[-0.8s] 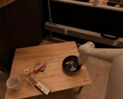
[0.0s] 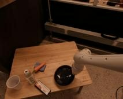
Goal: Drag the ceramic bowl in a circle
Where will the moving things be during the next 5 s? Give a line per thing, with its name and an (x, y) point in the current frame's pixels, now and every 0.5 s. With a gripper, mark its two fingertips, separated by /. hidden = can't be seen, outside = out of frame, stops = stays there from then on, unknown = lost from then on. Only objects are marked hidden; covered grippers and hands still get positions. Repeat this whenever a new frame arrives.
black ceramic bowl: (65, 75) (58, 72) (53, 68) (56, 63) (64, 64) (71, 66) (71, 71) (65, 72) (57, 71) (56, 66) (58, 60)
robot's right gripper: (73, 72)/(74, 72) (63, 68)/(63, 68) (60, 62)/(61, 62) (64, 58)/(64, 58) (72, 59)/(73, 59) (80, 63)/(81, 63) (81, 70)/(81, 70) (74, 69)/(74, 69) (64, 66)/(65, 66) (63, 61)/(64, 61) (66, 56)/(66, 56)

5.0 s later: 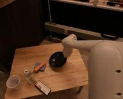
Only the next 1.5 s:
black ceramic bowl: (58, 60) (64, 60) (71, 62) (71, 66)
robot's right gripper: (66, 56)/(66, 56) (72, 58)/(73, 58) (80, 60)/(80, 60) (80, 65)/(81, 65)

